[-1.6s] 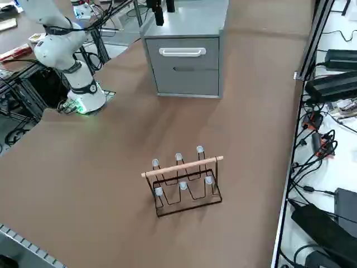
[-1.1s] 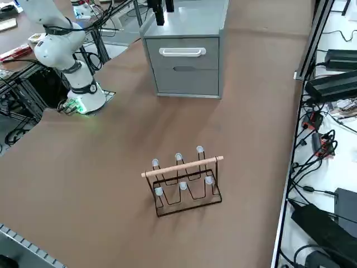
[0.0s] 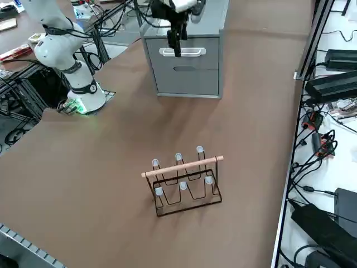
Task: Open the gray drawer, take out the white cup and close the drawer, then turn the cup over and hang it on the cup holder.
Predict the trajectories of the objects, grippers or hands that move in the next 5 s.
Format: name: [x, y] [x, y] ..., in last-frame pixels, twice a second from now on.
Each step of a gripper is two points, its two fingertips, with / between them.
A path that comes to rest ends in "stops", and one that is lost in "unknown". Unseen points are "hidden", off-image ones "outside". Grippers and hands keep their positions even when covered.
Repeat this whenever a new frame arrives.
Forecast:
gray drawer with white handle: [182, 54] [182, 54] [182, 54] [182, 54] [182, 54] [180, 58] [178, 63] [176, 67] [175, 70] stops
gripper: [178, 56]/[184, 39] [182, 68]/[186, 50] [186, 68]/[190, 51] [187, 69]/[191, 52] [187, 72]/[191, 55] [183, 82]/[187, 64] [179, 91]/[183, 73] [174, 99]/[178, 80] [170, 104]/[174, 85] [168, 102]/[172, 83] [174, 79]/[180, 60]

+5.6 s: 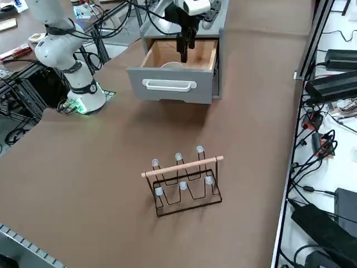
white cup with black handle: [172, 75] [172, 75] [172, 73] [172, 69] [172, 65] [167, 56] [155, 41] [138, 88] [135, 117] [137, 140] [139, 148]
gripper: [184, 62]/[192, 48] [180, 70]/[189, 58] [176, 73]/[186, 62] [177, 73]/[185, 65] [180, 68]/[181, 67] [180, 44]/[181, 43] [166, 33]/[167, 32] [144, 76]/[145, 75] [143, 113]/[144, 112] [143, 129]/[143, 128] [142, 140]/[142, 140]

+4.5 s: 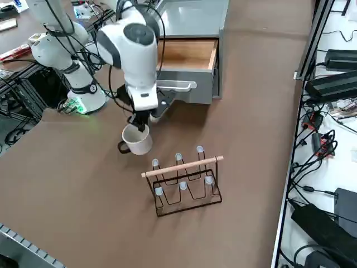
gray drawer with white handle: [173, 72] [173, 72] [173, 72] [173, 72] [173, 72] [173, 72] [175, 69] [177, 64] [180, 59] [181, 57] [181, 55]
white cup with black handle: [137, 140] [139, 148] [142, 156] stops
gripper: [143, 129]/[143, 128] [142, 140]/[142, 140] [146, 146]/[146, 145] [146, 146]/[151, 136] [147, 129]/[154, 112] [157, 116]/[159, 112] [170, 98]/[170, 98] [183, 84]/[183, 84] [190, 72]/[190, 72] [194, 64]/[194, 63] [196, 61]/[196, 61]

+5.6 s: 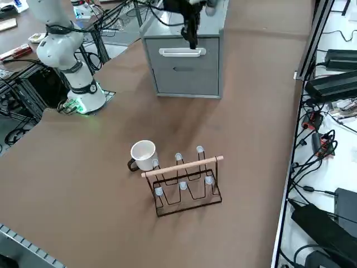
gripper: [195, 47]/[195, 47] [169, 56]/[171, 52] [143, 86]/[145, 74] [127, 124]/[125, 111] [114, 152]/[108, 140] [120, 163]/[112, 152] [130, 170]/[120, 154] [140, 168]/[128, 154] [144, 170]/[133, 158] [142, 167]/[136, 160] [141, 162]/[139, 159]

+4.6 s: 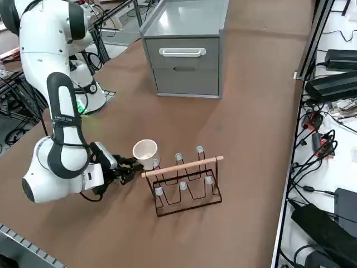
white cup with black handle: [146, 155] [139, 151] [129, 146] [124, 141] [139, 138] [155, 135] [159, 133] [159, 130] [158, 127] [163, 125] [169, 123]
gripper: [142, 166]/[136, 160] [140, 161]/[137, 158] [114, 153]/[111, 150] [114, 148]/[111, 144] [136, 142]/[133, 138] [145, 137]/[143, 133] [146, 131]/[143, 128] [144, 123]/[139, 122] [157, 116]/[151, 116] [169, 104]/[163, 104] [170, 101]/[165, 102]

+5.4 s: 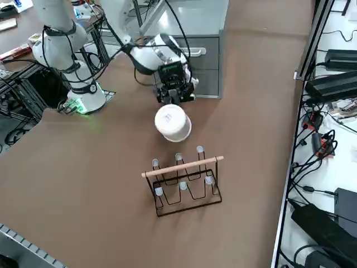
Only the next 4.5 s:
white cup with black handle: [173, 122] [175, 128] [178, 134] [180, 140] [180, 144] [179, 149] [180, 156] [181, 163] stops
gripper: [175, 107]/[169, 108] [175, 112]/[169, 113] [177, 116]/[172, 117] [181, 124]/[175, 125] [181, 128]/[175, 129] [180, 133]/[175, 134] [186, 131]/[169, 135] [187, 120]/[160, 126] [168, 97]/[146, 100] [151, 72]/[140, 70]

